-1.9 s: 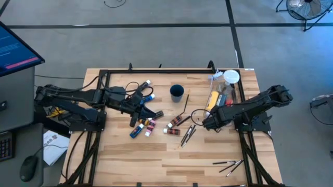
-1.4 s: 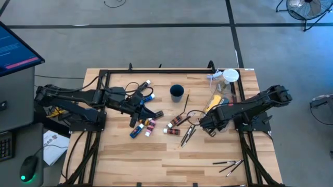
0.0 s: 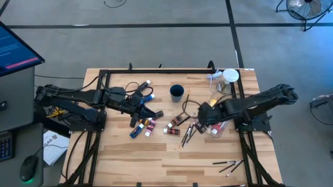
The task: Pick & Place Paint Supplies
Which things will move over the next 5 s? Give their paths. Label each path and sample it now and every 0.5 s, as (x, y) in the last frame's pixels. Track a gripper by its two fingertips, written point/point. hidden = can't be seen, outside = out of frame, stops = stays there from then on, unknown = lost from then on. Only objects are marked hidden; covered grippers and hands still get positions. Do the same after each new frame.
robot's left gripper: (156, 115)/(156, 115) (161, 106)/(161, 106) (167, 90)/(167, 90) (166, 85)/(165, 85) (168, 87)/(165, 89) (168, 93)/(165, 95) (158, 86)/(153, 88) (150, 78)/(147, 80) (146, 91)/(142, 93) (147, 97)/(143, 99) (150, 100)/(147, 102)
robot's right gripper: (201, 121)/(201, 121) (188, 105)/(188, 105) (186, 93)/(186, 93) (186, 91)/(186, 90) (186, 92)/(186, 90) (184, 92)/(184, 90) (184, 91)/(184, 89) (187, 83)/(188, 83) (189, 90)/(190, 90) (187, 90)/(188, 90) (191, 89)/(192, 89)

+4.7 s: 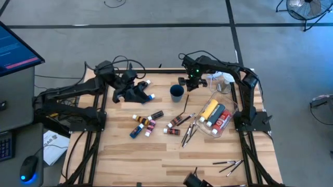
thin brown paintbrush: (186, 104) (186, 104) (186, 104) (186, 104) (186, 104) (186, 104) (188, 103) (191, 102) (189, 90) (186, 73) (180, 79)
robot's right gripper: (188, 91)/(189, 91) (191, 89)/(194, 90) (188, 88)/(193, 89) (188, 89)/(192, 90) (186, 92)/(192, 93) (187, 91)/(191, 92) (190, 92)/(191, 92) (191, 92)/(191, 92) (190, 79)/(190, 79) (191, 52)/(191, 52) (178, 69)/(178, 69)

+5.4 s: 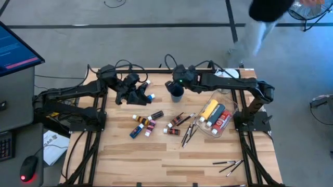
robot's left gripper: (150, 103)/(147, 104) (150, 104)/(147, 105) (147, 103)/(143, 104) (116, 113)/(116, 113) (70, 123)/(70, 123) (69, 124)/(69, 124) (93, 111)/(93, 111) (151, 97)/(151, 97) (166, 120)/(166, 120) (170, 120)/(170, 120) (171, 120)/(171, 120)
robot's right gripper: (173, 74)/(173, 74) (178, 75)/(180, 74) (175, 78)/(178, 76) (172, 68)/(176, 67) (168, 66)/(171, 64) (168, 66)/(172, 64) (168, 66)/(171, 64) (180, 82)/(183, 80) (203, 104)/(205, 100) (204, 111)/(206, 107) (199, 119)/(201, 116)

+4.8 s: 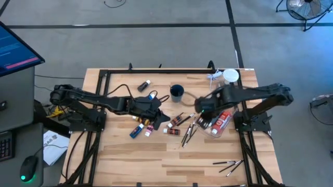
clear plastic tray: (216, 115) (216, 115) (216, 115) (218, 116) (218, 116) (218, 116) (219, 116) (220, 116) (222, 117) stops
large yellow paint bottle: (209, 111) (209, 111) (209, 111) (210, 112) (210, 112) (210, 113) (211, 113) (211, 114) (212, 115) stops
large red paint bottle: (222, 122) (222, 122) (222, 122) (223, 122) (223, 122) (224, 122) (224, 122) (225, 122) (227, 122) stops
robot's left gripper: (170, 120)/(170, 120) (171, 122)/(171, 122) (171, 122)/(171, 122) (171, 123)/(171, 123) (172, 123)/(172, 123) (172, 122)/(172, 122) (172, 121)/(172, 121) (172, 122)/(172, 122) (172, 122)/(172, 122) (173, 122)/(173, 122) (169, 128)/(169, 128)
robot's right gripper: (203, 119)/(205, 116) (196, 121)/(197, 119) (186, 116)/(186, 115) (196, 117)/(196, 117) (206, 122)/(206, 122) (196, 112)/(196, 112) (195, 114)/(195, 114) (204, 123)/(204, 123) (206, 124)/(206, 124) (186, 116)/(186, 116) (182, 124)/(182, 124)

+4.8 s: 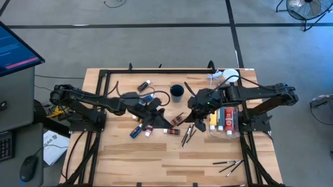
clear plastic tray: (224, 117) (224, 117) (224, 117) (224, 117) (224, 117) (224, 117) (221, 124) (217, 136) (211, 146) (199, 148) (188, 150)
large yellow paint bottle: (213, 117) (213, 117) (213, 117) (213, 117) (213, 117) (213, 117) (211, 123) (207, 133) (202, 141) (193, 141) (185, 141)
large teal paint bottle: (221, 117) (221, 117) (221, 117) (221, 117) (221, 117) (221, 117) (218, 124) (214, 136) (209, 145) (199, 147) (189, 148)
large red paint bottle: (229, 121) (229, 121) (229, 121) (229, 121) (229, 121) (229, 121) (226, 128) (220, 140) (214, 151) (203, 154) (191, 157)
robot's left gripper: (171, 128)/(171, 128) (162, 136)/(162, 136) (158, 138)/(158, 138) (155, 141)/(155, 141) (155, 141)/(155, 141) (156, 144)/(156, 144) (156, 145)/(156, 145) (155, 146)/(155, 146) (155, 146)/(155, 146) (151, 151)/(151, 151) (129, 138)/(129, 138)
robot's right gripper: (185, 122)/(185, 122) (180, 123)/(180, 123) (172, 117)/(172, 117) (213, 124)/(213, 124) (225, 127)/(225, 127) (226, 136)/(226, 136) (221, 143)/(221, 143) (209, 160)/(209, 160) (191, 157)/(191, 157) (168, 153)/(168, 153) (160, 136)/(160, 136)

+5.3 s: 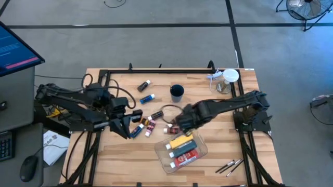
clear plastic tray: (181, 151) (179, 152) (172, 155) (162, 158) (157, 160) (153, 159) (150, 159) stops
large yellow paint bottle: (180, 141) (177, 142) (171, 145) (163, 148) (159, 149) (157, 149) stops
large teal paint bottle: (183, 149) (181, 150) (175, 153) (167, 156) (162, 158) (160, 158) stops
large red paint bottle: (185, 158) (183, 160) (177, 162) (167, 166) (162, 168) (159, 168) (156, 169) stops
robot's left gripper: (129, 137)/(129, 137) (142, 144)/(142, 144) (152, 137)/(152, 137) (153, 122)/(153, 122) (151, 121)/(151, 121) (150, 121)/(150, 121) (146, 121)/(146, 121) (135, 123)/(135, 123) (147, 105)/(147, 105) (152, 104)/(152, 104) (153, 95)/(153, 95)
robot's right gripper: (196, 122)/(196, 122) (208, 134)/(208, 134) (194, 145)/(194, 145) (187, 149)/(187, 149) (181, 161)/(181, 161) (178, 156)/(178, 156) (174, 154)/(174, 154) (174, 142)/(174, 142) (177, 123)/(177, 123) (179, 117)/(179, 117) (180, 117)/(180, 117)

